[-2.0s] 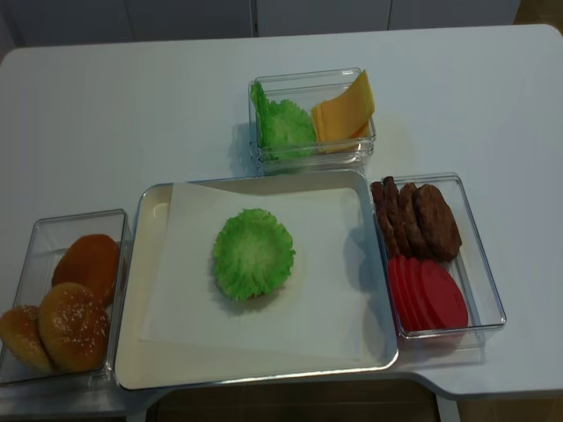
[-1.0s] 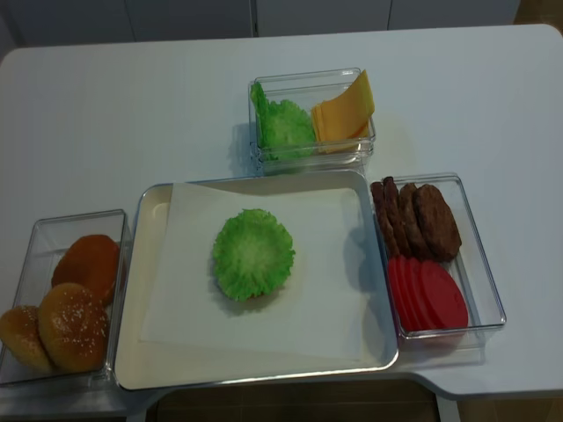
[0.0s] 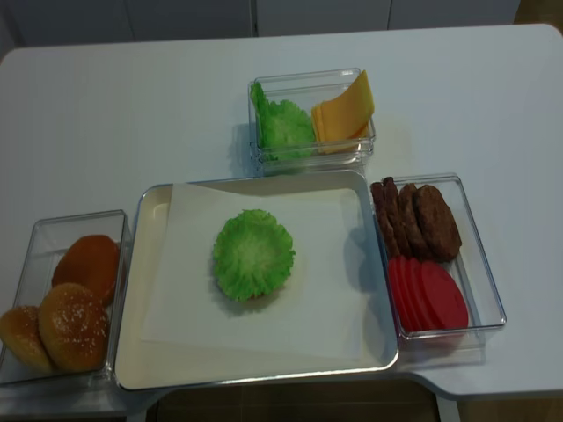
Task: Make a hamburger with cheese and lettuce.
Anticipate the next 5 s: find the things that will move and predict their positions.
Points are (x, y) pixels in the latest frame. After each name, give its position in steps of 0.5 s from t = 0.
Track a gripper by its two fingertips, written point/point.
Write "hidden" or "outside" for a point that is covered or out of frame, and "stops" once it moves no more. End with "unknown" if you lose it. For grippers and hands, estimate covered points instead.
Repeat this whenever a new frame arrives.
black robot gripper: outside outside outside (452, 259)/(492, 252) (376, 267)/(415, 258) (386, 278)/(422, 267) (373, 293)/(409, 279) (376, 289)/(411, 275) (380, 288)/(408, 277) (383, 287)/(407, 277) (390, 283)/(401, 279)

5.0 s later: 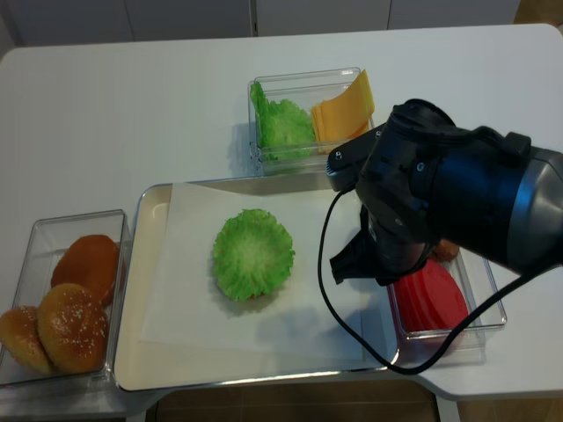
red tomato slice: (403, 294) (403, 293) (402, 286) (400, 277) (392, 235) (353, 211) (309, 210) (282, 217) (274, 223) (271, 229) (270, 229)
black robot gripper: (391, 283)/(400, 280) (392, 283)/(400, 279) (393, 270)/(402, 267) (393, 257)/(403, 254) (388, 215)/(398, 212) (346, 190)/(356, 187) (298, 192)/(307, 188) (268, 204)/(278, 198) (259, 212)/(269, 206) (256, 217)/(266, 211) (255, 218)/(265, 212)

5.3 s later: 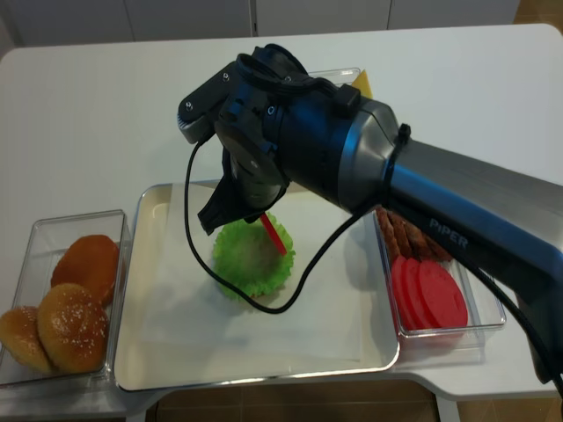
red tomato slice: (270, 229) (256, 247) (248, 257) stops
black robot gripper: (255, 219)/(265, 213) (244, 227)/(265, 213) (236, 232)/(267, 213) (241, 232)/(277, 212) (331, 188)/(368, 175) (413, 142)/(451, 136) outside outside outside outside outside

